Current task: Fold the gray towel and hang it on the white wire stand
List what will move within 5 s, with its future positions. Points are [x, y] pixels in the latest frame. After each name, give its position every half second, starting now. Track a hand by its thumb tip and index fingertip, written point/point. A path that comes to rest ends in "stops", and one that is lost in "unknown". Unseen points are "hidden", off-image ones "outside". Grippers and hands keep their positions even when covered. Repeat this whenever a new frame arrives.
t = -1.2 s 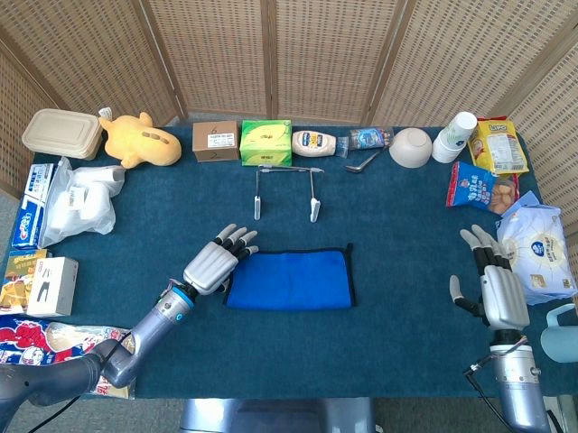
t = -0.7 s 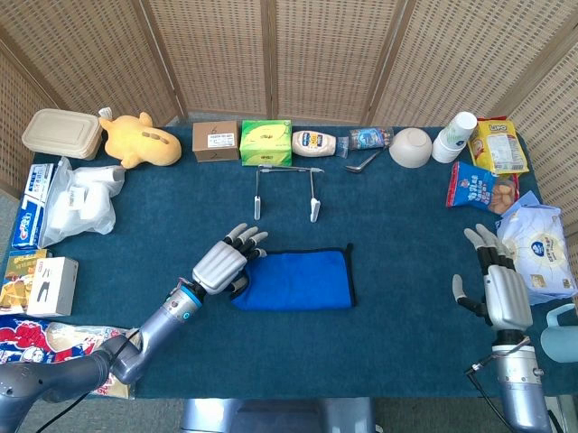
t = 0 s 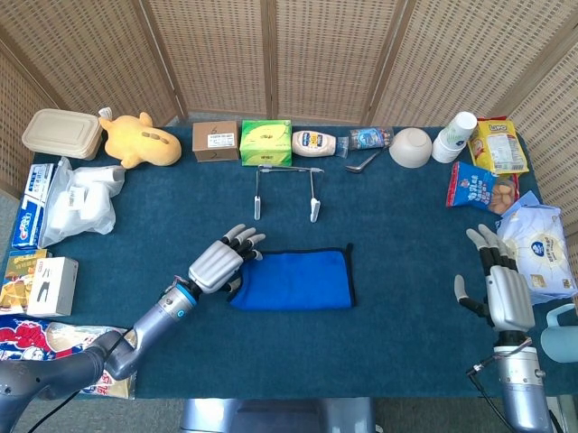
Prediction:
blue towel with black trim: [292, 280] [292, 280] [292, 279] [289, 278] [283, 271] [277, 257] [285, 220] [296, 191] [295, 177] [293, 172] [291, 169]
left robot hand: [240, 281]/[261, 258] [238, 282]/[259, 263] [245, 277]/[253, 270] [242, 271]/[248, 267] [243, 258]/[250, 253] [256, 236]/[269, 225] [273, 200]/[285, 185] [281, 170]/[294, 153] [281, 155]/[292, 136] [275, 146]/[283, 126] [274, 136]/[279, 116]
right robot hand: [458, 275]/[468, 230] [461, 275]/[471, 229] [464, 275]/[475, 229] [466, 274]/[477, 228] [468, 275]/[481, 230] [476, 277]/[490, 233] [480, 281]/[496, 238] [486, 286]/[503, 242] [491, 288]/[509, 244] [493, 290]/[511, 246] [493, 292]/[511, 249]

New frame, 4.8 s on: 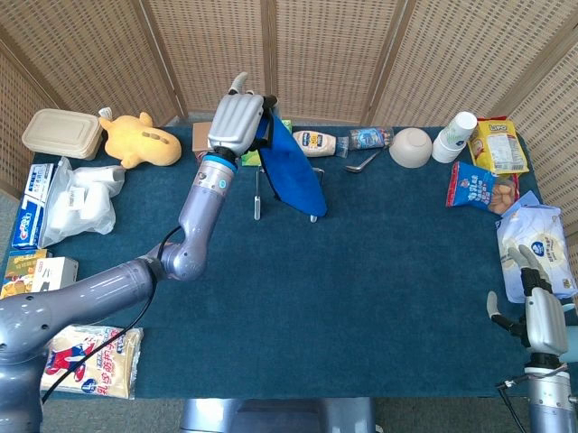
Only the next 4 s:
blue towel with black trim: [291, 168] [292, 170] [293, 177] [293, 192] stops
left robot hand: [270, 137]/[275, 117] [281, 133]/[285, 115] [292, 135]/[297, 100] [291, 131]/[301, 87] [275, 160]/[287, 95] [248, 180]/[251, 115] [169, 235]/[161, 169] [110, 299]/[98, 239] [71, 345]/[56, 292]
right robot hand: [491, 291]/[509, 248] [496, 294]/[514, 251] [496, 294]/[515, 251] [499, 294]/[519, 251] [498, 292]/[517, 248] [492, 283]/[508, 237] [479, 281]/[488, 235] [470, 283]/[473, 236] [464, 289]/[465, 244]

